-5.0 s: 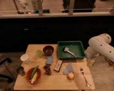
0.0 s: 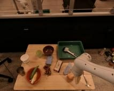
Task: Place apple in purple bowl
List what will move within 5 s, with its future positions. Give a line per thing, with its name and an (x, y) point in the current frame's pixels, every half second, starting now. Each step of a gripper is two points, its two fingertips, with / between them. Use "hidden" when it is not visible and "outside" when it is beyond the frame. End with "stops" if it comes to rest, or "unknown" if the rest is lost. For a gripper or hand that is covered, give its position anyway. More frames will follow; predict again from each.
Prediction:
yellow-orange apple: (71, 76) (71, 76) (71, 76) (71, 77) (71, 77) (72, 77) (72, 78) (72, 78) (72, 78) stops
robot's right gripper: (76, 83)/(69, 70) (75, 83)/(68, 71) (75, 84)/(68, 72) (74, 84)/(68, 72) (75, 84)/(68, 72) (74, 83)/(68, 74) (72, 81)/(70, 78) (72, 81)/(71, 78) (72, 81)/(71, 79) (73, 82)/(71, 79) (72, 81)/(72, 80)

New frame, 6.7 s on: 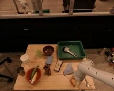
yellow-orange apple: (74, 81) (72, 78) (71, 76) (69, 73) (68, 71) (66, 68) (64, 65) (62, 63) (60, 62) (57, 61) (54, 60)
robot's right gripper: (74, 83)/(73, 81) (73, 82)/(73, 81) (73, 81)/(72, 80) (73, 76)/(73, 75) (74, 71)/(73, 70) (70, 69)/(70, 68) (66, 66)/(66, 65) (62, 65)/(62, 64) (59, 63)/(59, 62) (57, 62)/(56, 61) (55, 61)/(55, 60)

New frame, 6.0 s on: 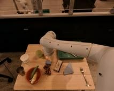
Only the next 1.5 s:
yellow-orange apple: (48, 57) (49, 55) (50, 53) (51, 51)
robot's right gripper: (48, 59)/(48, 58) (53, 56)/(52, 56) (56, 53)/(55, 53) (52, 52)/(51, 52)

